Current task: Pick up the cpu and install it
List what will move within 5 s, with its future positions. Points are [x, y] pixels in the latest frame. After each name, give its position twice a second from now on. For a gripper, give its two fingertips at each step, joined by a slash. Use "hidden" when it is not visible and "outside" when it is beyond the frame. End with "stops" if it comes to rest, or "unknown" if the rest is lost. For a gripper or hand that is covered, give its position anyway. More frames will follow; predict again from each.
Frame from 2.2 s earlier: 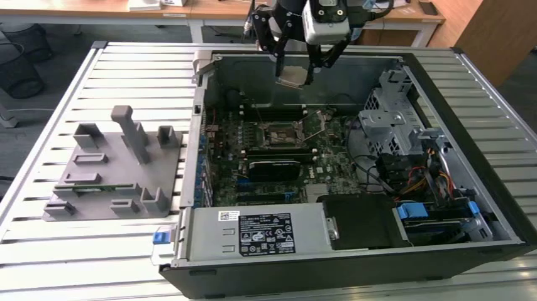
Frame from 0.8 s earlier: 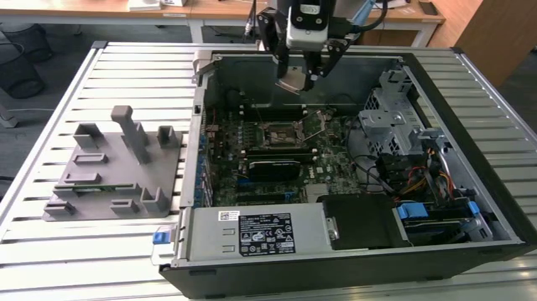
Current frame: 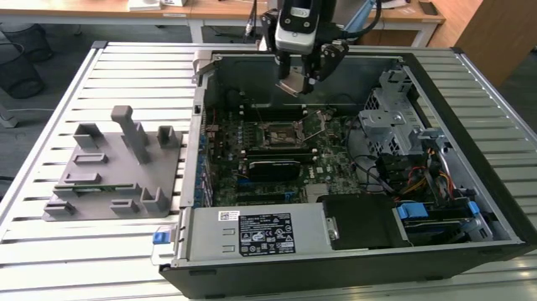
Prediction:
gripper: [305, 95]/[286, 83] [305, 97]/[287, 84] [304, 99]/[288, 85] [304, 101]/[289, 86] [303, 102]/[290, 86] [302, 103]/[291, 87] [302, 104]/[292, 88] [301, 106]/[293, 89] stops

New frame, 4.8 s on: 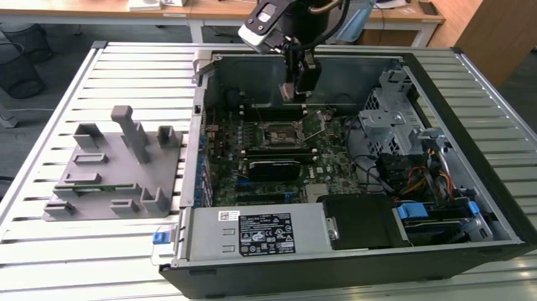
square silver CPU: [292, 92] [291, 93] [289, 92] [289, 94] [288, 97] [288, 101] [288, 103] [288, 105] [288, 108] [286, 111] [285, 113]
gripper: [298, 104]/[292, 88] [296, 106]/[292, 89] [293, 105]/[289, 89] [292, 106]/[288, 91] [291, 110]/[287, 94] [291, 113]/[287, 97] [291, 115]/[287, 99] [291, 117]/[288, 101] [290, 120]/[287, 105] [289, 123]/[286, 108] [287, 126]/[284, 111]

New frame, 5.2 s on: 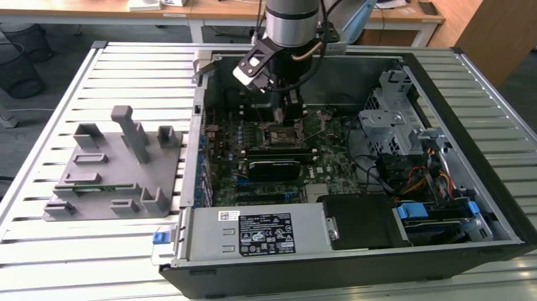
square silver CPU: [284, 115] [284, 118] [284, 123] [283, 126] [283, 127] [283, 128] [282, 130] stops
gripper: [287, 128]/[284, 112] [286, 131]/[283, 115] [285, 134]/[282, 118] [284, 136]/[282, 121] [284, 138]/[281, 123] [284, 140]/[281, 124] [283, 141]/[280, 125] [282, 142]/[280, 127] stops

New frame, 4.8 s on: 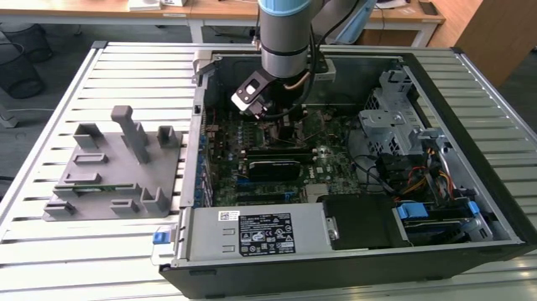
gripper: [282, 145]/[280, 130] [282, 145]/[279, 130] [282, 145]/[279, 130] [282, 146]/[279, 129] [282, 146]/[279, 129] [282, 146]/[279, 129] [282, 146]/[279, 129] [282, 145]/[279, 128] [282, 143]/[280, 125] [282, 138]/[280, 125] [282, 134]/[280, 128]

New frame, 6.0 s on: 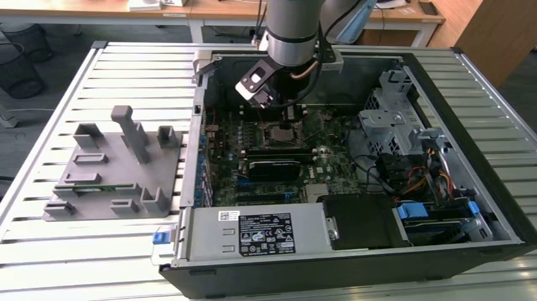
gripper: [283, 131]/[283, 131] [284, 131]/[284, 130] [284, 128]/[284, 128] [285, 125]/[285, 125] [286, 119]/[286, 119] [286, 115]/[286, 115] [287, 118]/[287, 118] [292, 118]/[292, 118] [302, 119]/[302, 118] [307, 119]/[307, 118] [312, 119]/[312, 119]

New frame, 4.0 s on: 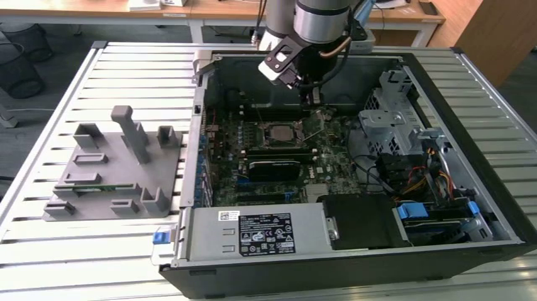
gripper: [302, 119]/[302, 118] [307, 119]/[307, 118] [312, 119]/[312, 119] [315, 119]/[314, 119] [318, 118]/[318, 118] [323, 117]/[323, 117] [327, 117]/[326, 117] [330, 118]/[330, 118] [330, 119]/[330, 119] stops

